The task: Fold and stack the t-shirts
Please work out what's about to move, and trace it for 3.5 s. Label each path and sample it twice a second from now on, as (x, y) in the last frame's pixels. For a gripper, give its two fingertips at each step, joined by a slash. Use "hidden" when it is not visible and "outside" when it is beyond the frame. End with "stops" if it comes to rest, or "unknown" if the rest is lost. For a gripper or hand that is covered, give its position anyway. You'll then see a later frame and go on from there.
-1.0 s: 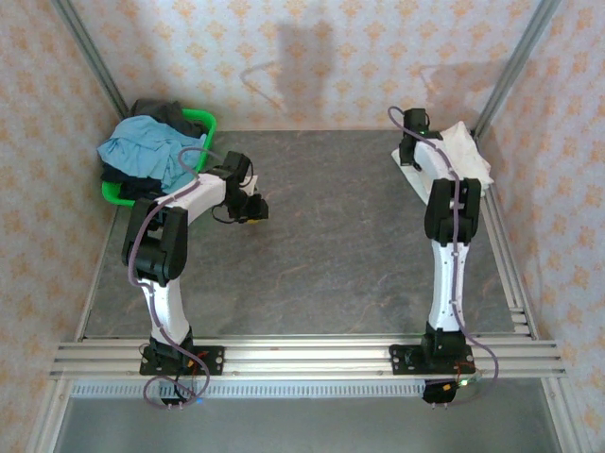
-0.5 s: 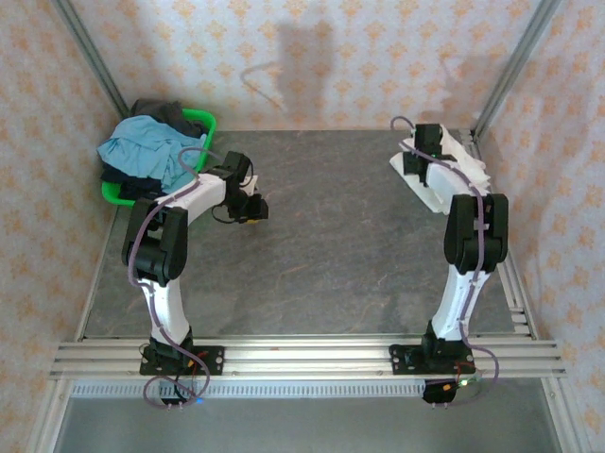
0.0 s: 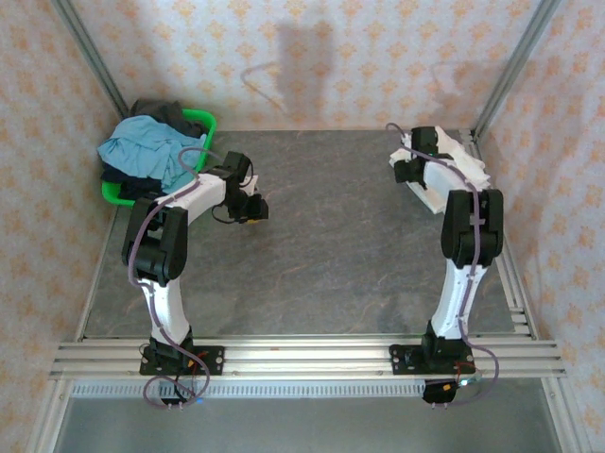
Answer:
robot's left gripper: (258, 219)/(265, 218) (258, 219)/(265, 218) (257, 219)/(264, 218) (239, 204)/(266, 199) (197, 193)/(231, 187) (180, 211)/(212, 208) (187, 210)/(219, 209) (186, 209)/(219, 207)
robot's right gripper: (402, 173)/(419, 170) (427, 164)/(447, 167) (433, 154)/(449, 165) (443, 154)/(461, 169) (423, 178)/(453, 193) (425, 199)/(456, 212) (411, 208)/(442, 217) (412, 206)/(443, 215)

